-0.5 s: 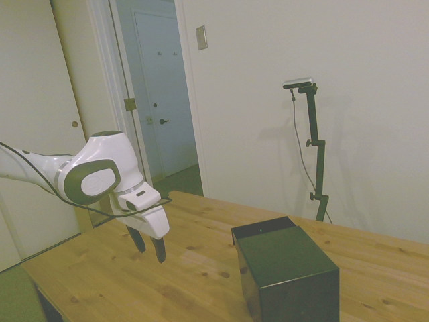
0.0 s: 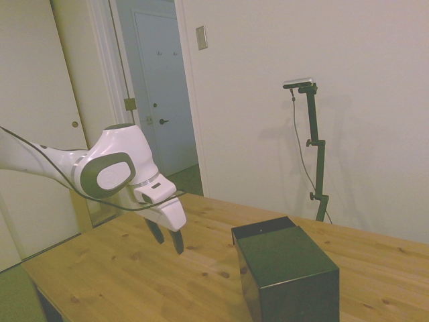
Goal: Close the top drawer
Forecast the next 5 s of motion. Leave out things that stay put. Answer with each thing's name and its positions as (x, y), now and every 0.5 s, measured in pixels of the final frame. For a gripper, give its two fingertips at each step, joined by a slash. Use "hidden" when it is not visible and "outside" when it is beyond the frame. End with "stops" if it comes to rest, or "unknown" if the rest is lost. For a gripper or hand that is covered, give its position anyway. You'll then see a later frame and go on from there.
gripper: (178, 252)/(160, 242) (213, 228)/(196, 221) (232, 215)/(217, 210) (242, 218)/(228, 211) (242, 220)/(232, 215) (241, 218)/(237, 216) (243, 218)/(243, 218) (244, 224)/(244, 224) (246, 228)/(246, 228) (245, 230)/(245, 230) (249, 228)/(249, 228)

